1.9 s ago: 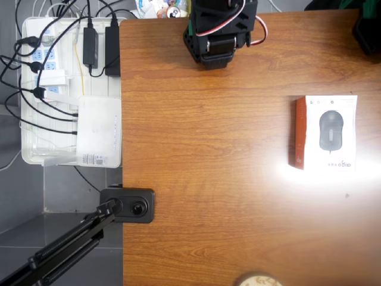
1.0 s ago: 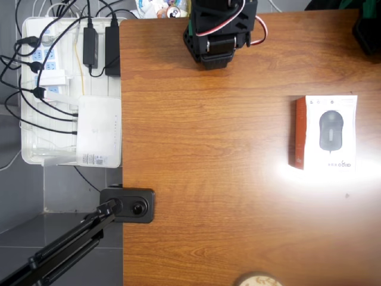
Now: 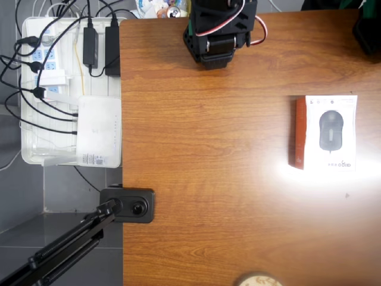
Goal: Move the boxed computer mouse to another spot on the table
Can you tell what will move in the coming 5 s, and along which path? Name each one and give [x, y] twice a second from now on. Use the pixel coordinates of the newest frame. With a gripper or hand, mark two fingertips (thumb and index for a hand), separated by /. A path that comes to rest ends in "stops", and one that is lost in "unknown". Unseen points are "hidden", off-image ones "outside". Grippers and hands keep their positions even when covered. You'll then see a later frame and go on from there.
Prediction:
boxed computer mouse: [327, 133] [327, 133] [327, 133] [327, 133] [327, 133] [327, 133] [327, 133] [327, 133] [317, 159] [225, 147] [158, 131]
black robot gripper: outside outside outside outside [281, 162]/[373, 157] [302, 145]/[379, 139] [292, 141]/[370, 141] [295, 142]/[361, 138] [285, 166]/[350, 158] [204, 137]/[248, 160] [143, 109]/[175, 156]

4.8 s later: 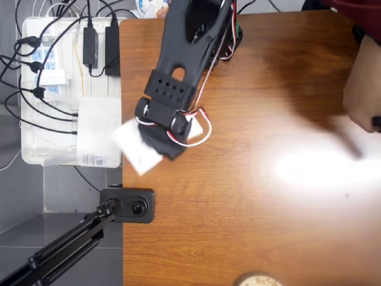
boxed computer mouse: [157, 133] [159, 128] [161, 123] [163, 119] stops
black robot gripper: [145, 111]/[173, 157] [140, 105]/[178, 156] [136, 99]/[183, 155] [142, 115]/[189, 165] [173, 182]/[188, 191] [158, 162]/[165, 164] outside outside outside outside outside
human hand: [379, 114]/[370, 130] [379, 112]/[373, 128] [379, 109]/[376, 125] [380, 107]/[378, 123] outside outside outside outside outside outside outside

